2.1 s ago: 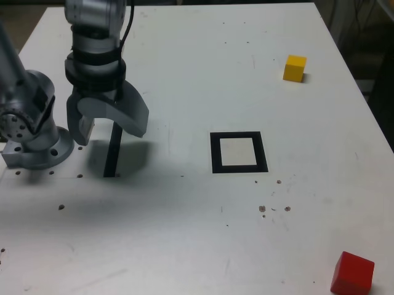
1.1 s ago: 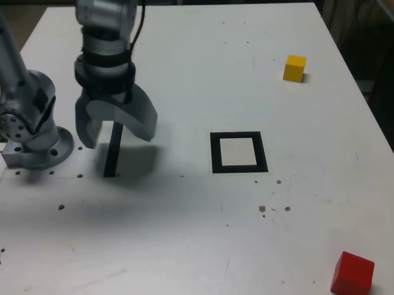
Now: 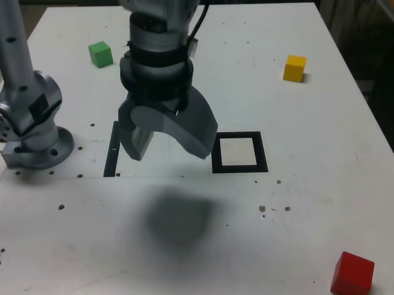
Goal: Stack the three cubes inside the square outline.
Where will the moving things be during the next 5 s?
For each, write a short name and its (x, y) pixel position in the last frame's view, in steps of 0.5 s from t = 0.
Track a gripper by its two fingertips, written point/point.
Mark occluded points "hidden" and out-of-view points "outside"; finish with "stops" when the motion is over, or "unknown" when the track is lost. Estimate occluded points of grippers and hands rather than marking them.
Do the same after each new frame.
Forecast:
red cube: (353, 274) (353, 274) (353, 274) (353, 274) (353, 274) (353, 274) (353, 274) (353, 274) (352, 274) (345, 270) (334, 263)
gripper: (207, 167)/(146, 150) (240, 184)/(175, 164) (272, 207)/(203, 181) (312, 238)/(237, 208) (363, 258)/(279, 225) (390, 271)/(304, 238) outside/(316, 259) outside/(325, 274) outside/(323, 278) (356, 287)/(326, 275) (347, 280)/(323, 271)

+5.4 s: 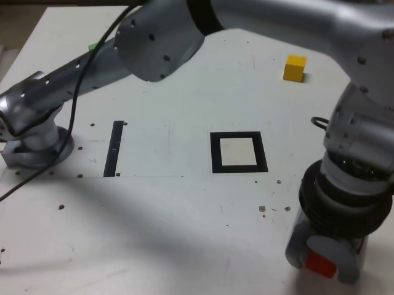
red cube: (326, 257) (299, 220) (270, 179) (249, 139) (240, 117) (237, 121) (237, 129) (238, 136) (237, 142) (239, 146) (239, 146)
gripper: (336, 269)/(312, 259) (313, 232)/(289, 223) (284, 190)/(262, 183) (263, 147)/(241, 144) (252, 123)/(232, 122) (248, 130)/(229, 130) (249, 140)/(230, 140) (251, 145)/(232, 145) (248, 150)/(230, 150) (280, 149)/(226, 148) (278, 138)/(222, 138)

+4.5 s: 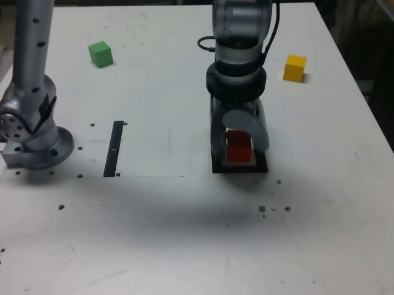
yellow cube: (295, 68) (295, 68) (295, 68) (295, 68) (295, 68) (295, 68) (295, 68) (295, 68) (295, 68) (291, 67) (287, 67)
gripper: (280, 149)/(226, 148) (278, 138)/(222, 138) (267, 116)/(213, 115) (276, 96)/(223, 94) (285, 85)/(234, 78) (296, 79)/(248, 68) (314, 70)/(267, 60) (324, 66)/(279, 57) (322, 75)/(280, 66) (304, 75)/(275, 68) (294, 71)/(279, 68)

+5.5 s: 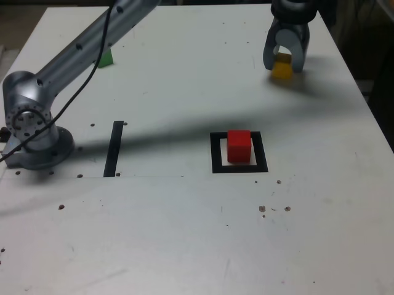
yellow cube: (283, 66) (277, 63) (270, 56) (258, 63) (248, 82) (241, 106) (239, 118) (240, 124) (241, 129) stops
gripper: (294, 71)/(280, 67) (289, 65)/(274, 61) (284, 59)/(269, 56) (272, 67)/(255, 65) (262, 84)/(243, 82) (254, 111)/(235, 110) (252, 121)/(233, 121) (252, 128)/(233, 128) (285, 131)/(228, 129) (281, 118)/(223, 117) (244, 84)/(188, 82)

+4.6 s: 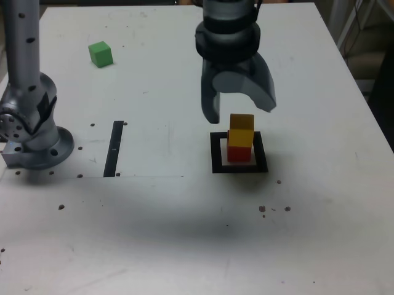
gripper: (277, 114)/(219, 113) (238, 79)/(183, 77) (213, 65)/(160, 57) (189, 49)/(137, 39) (169, 36)/(118, 28) (154, 29)/(105, 24) (147, 28)/(102, 26) (133, 25)/(91, 27) (124, 42)/(84, 44) (121, 54)/(83, 56) (117, 60)/(86, 62)

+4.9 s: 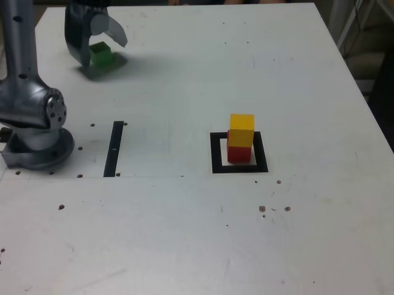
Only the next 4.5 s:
green cube: (100, 54) (100, 54) (99, 56) (99, 55) (112, 51) (132, 50) (149, 53) (165, 56) (186, 62) (208, 72)
gripper: (119, 59)/(85, 61) (100, 61)/(89, 62) (98, 63)/(89, 64) (98, 61)/(88, 62) (113, 55)/(103, 56) (135, 55)/(124, 56) (153, 60)/(141, 61) (172, 63)/(159, 62) (190, 70)/(177, 68) (211, 79)/(197, 76)

